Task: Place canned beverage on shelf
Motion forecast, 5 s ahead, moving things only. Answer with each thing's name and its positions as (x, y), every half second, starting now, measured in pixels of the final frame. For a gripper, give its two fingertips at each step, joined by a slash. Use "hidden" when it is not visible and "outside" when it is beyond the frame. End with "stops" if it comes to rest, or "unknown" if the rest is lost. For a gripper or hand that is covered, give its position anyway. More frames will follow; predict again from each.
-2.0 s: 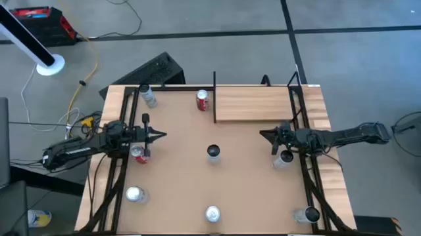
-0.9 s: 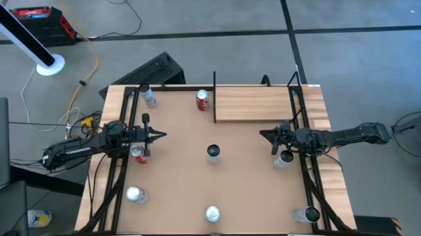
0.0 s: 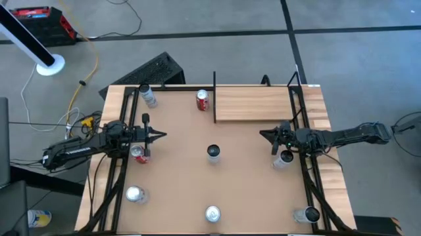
robot's right gripper: (260, 132)/(260, 131) (260, 132)/(260, 131) (260, 132)/(260, 131) (260, 132)/(260, 131) (260, 127)/(260, 126) (269, 132)/(268, 131) (261, 148)/(260, 146) (265, 153)/(265, 150) (275, 150)/(280, 143) (279, 158)/(286, 149) (284, 161)/(287, 149)

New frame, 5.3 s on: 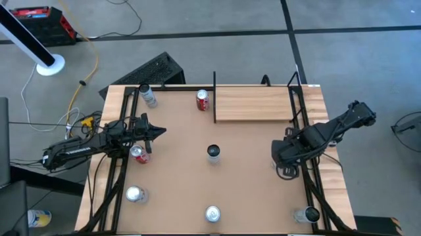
robot's right gripper: (285, 162)/(286, 150) (287, 162)/(284, 150) (285, 163)/(288, 152) (284, 149)/(292, 143) (280, 152)/(285, 143) (281, 153)/(288, 145) (280, 152)/(291, 144) (277, 161)/(290, 148) (276, 160)/(286, 145) (243, 153)/(249, 138) (210, 158)/(213, 140)

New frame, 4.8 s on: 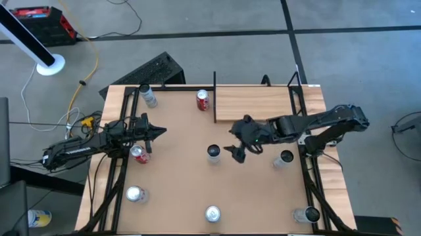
silver can with black top: (213, 154) (213, 154) (213, 154) (213, 154) (213, 154) (215, 174) (214, 175) (213, 170) (212, 166) (212, 163) (209, 160)
robot's right gripper: (223, 150)/(229, 133) (207, 157)/(211, 139) (208, 158)/(212, 141) (208, 159)/(212, 143) (209, 157)/(212, 145) (212, 178)/(209, 165) (211, 180)/(208, 166) (211, 175)/(209, 161) (210, 170)/(208, 156) (211, 170)/(207, 156) (211, 168)/(203, 156)

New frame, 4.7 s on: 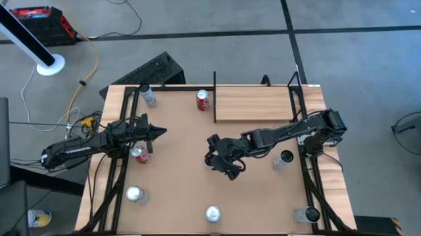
silver can with black top: (211, 161) (208, 159) (207, 158) (207, 157) (207, 157) (207, 158) (208, 159) (214, 161) (220, 163) stops
robot's right gripper: (212, 169)/(205, 157) (207, 169)/(201, 156) (202, 156)/(208, 143) (200, 154)/(207, 143) (200, 155)/(209, 145) (200, 155)/(208, 145) (202, 168)/(203, 155) (214, 168)/(214, 155) (217, 170)/(215, 157) (216, 170)/(214, 155) (208, 163)/(211, 148)

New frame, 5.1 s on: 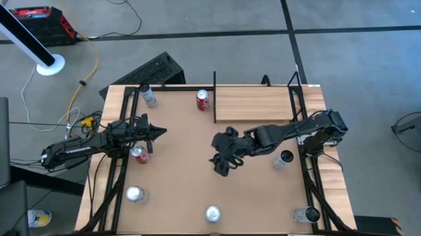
silver can with black top: (219, 162) (219, 162) (219, 162) (219, 162) (219, 162) (215, 165) (210, 169) (206, 174) (202, 177) stops
robot's right gripper: (210, 160)/(215, 146) (212, 160)/(222, 148) (212, 162)/(222, 150) (214, 164)/(224, 153) (216, 166)/(222, 155) (218, 174)/(214, 162) (211, 173)/(206, 162) (210, 177)/(201, 162) (203, 180)/(196, 164) (195, 176)/(202, 158) (190, 177)/(197, 161)

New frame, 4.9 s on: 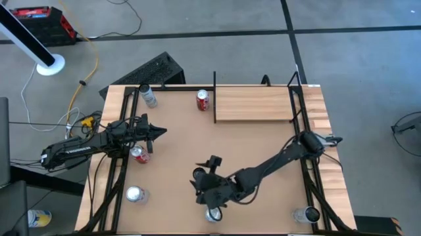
robot's right gripper: (190, 180)/(196, 163) (194, 175)/(202, 160) (191, 177)/(198, 162) (191, 177)/(199, 162) (194, 178)/(200, 164) (200, 186)/(198, 172) (206, 181)/(198, 170) (201, 176)/(192, 167) (202, 178)/(193, 167) (201, 180)/(191, 167) (191, 183)/(194, 163)

